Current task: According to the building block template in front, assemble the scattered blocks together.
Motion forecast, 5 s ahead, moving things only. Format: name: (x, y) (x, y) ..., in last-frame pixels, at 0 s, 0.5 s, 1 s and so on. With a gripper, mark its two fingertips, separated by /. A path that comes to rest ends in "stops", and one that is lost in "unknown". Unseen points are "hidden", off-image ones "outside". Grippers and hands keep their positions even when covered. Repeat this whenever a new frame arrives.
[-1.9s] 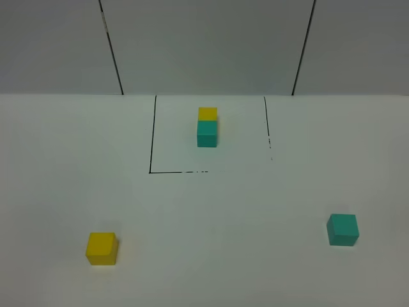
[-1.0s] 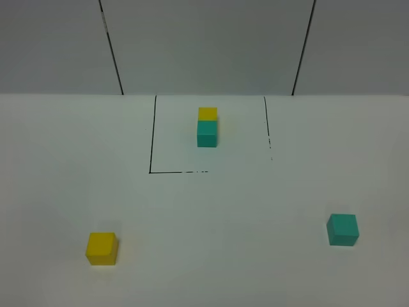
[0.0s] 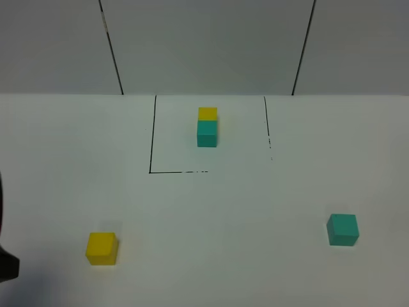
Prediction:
yellow cube: (102, 249) (102, 249) (102, 249) (102, 249) (102, 249) (101, 245) (98, 231) (96, 217) (96, 201) (151, 195) (203, 193)
left gripper: (0, 281)/(15, 276) (24, 238)/(84, 238) (52, 241)/(110, 244) (62, 250)/(118, 251) (68, 256)/(121, 256) (72, 254)/(121, 254) (74, 236)/(114, 241) (76, 219)/(106, 228) (85, 197)/(100, 214) (148, 191)/(145, 214) (199, 191)/(196, 216)

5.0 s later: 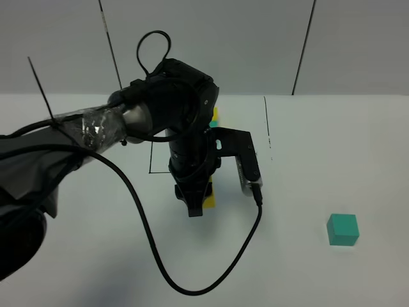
yellow cube: (203, 193) (206, 203) (208, 212) stops
left gripper: (199, 191)/(196, 216) (203, 200)/(200, 224) (206, 208)/(203, 231) (206, 209)/(204, 232) (206, 208)/(203, 233) (206, 207)/(202, 233) (208, 187)/(204, 222) (170, 147)/(181, 180) (72, 114)/(116, 141) outside outside

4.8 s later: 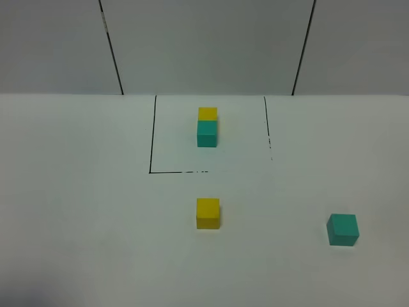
right gripper: outside outside outside outside outside outside outside outside (342, 228)/(401, 226) (319, 225)/(377, 220) (322, 230)/(370, 226)

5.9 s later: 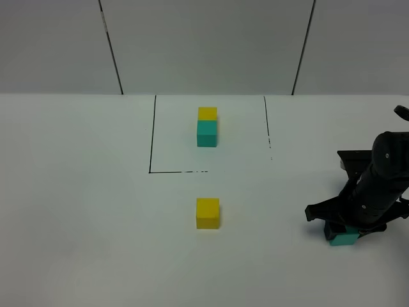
teal cube: (343, 230) (313, 193) (279, 194) (250, 204) (244, 210) (240, 212) (236, 213) (232, 213) stops
right gripper: (329, 239)/(358, 236) (304, 206)/(323, 192) (276, 211)/(284, 191) (251, 225)/(250, 201) (245, 233)/(244, 207) (242, 236)/(241, 211) (239, 238)/(237, 212) (236, 238)/(235, 212) (236, 238)/(234, 212) (236, 234)/(236, 208) (240, 204)/(252, 175)

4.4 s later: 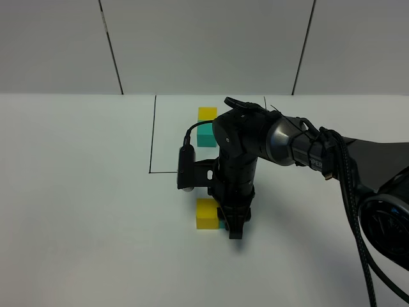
right gripper: (235, 238)/(234, 212) (239, 207)/(250, 179) (243, 177)/(267, 146) (311, 125)/(363, 110) (355, 148)/(408, 140) (348, 173)/(393, 156) (270, 185)/(275, 145) (233, 225)/(233, 183) (226, 238)/(226, 195) (223, 231)/(224, 190) (219, 238)/(221, 196)

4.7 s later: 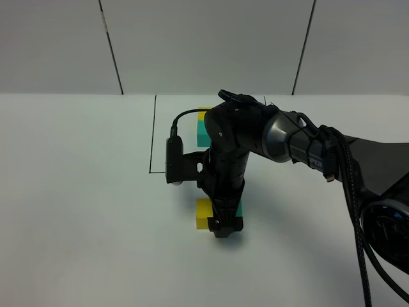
yellow cube: (207, 214) (207, 214) (207, 214) (207, 214) (207, 209) (207, 204) (215, 194) (215, 196) stops
teal cube: (230, 213) (230, 213) (230, 213) (230, 213) (230, 211) (229, 209) (222, 211) (217, 214) stops
right gripper: (222, 237)/(223, 195) (217, 240)/(219, 198) (212, 240)/(215, 198) (216, 240)/(218, 198) (212, 233)/(218, 199) (208, 227)/(219, 201) (205, 209)/(232, 197) (202, 208)/(228, 204) (203, 210)/(229, 207) (198, 212)/(235, 209) (186, 205)/(241, 202)

